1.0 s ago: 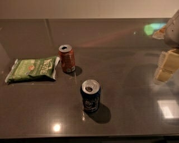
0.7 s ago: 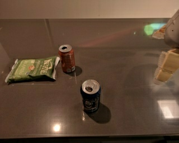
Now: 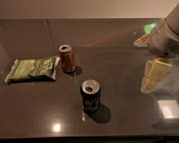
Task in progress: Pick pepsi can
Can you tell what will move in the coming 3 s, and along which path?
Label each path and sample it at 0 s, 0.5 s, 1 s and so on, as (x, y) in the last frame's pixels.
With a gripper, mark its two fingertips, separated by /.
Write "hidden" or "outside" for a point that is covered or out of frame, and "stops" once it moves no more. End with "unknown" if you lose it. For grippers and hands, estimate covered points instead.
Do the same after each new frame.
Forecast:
dark blue Pepsi can: (91, 96) (91, 96) (91, 96) (91, 96) (92, 95) (96, 87) (108, 69)
robot gripper: (134, 44)/(145, 92) (115, 54)/(130, 104) (96, 65)/(114, 117) (84, 73)/(101, 120) (83, 78)/(93, 110) (87, 74)/(93, 95) (98, 55)/(103, 77)

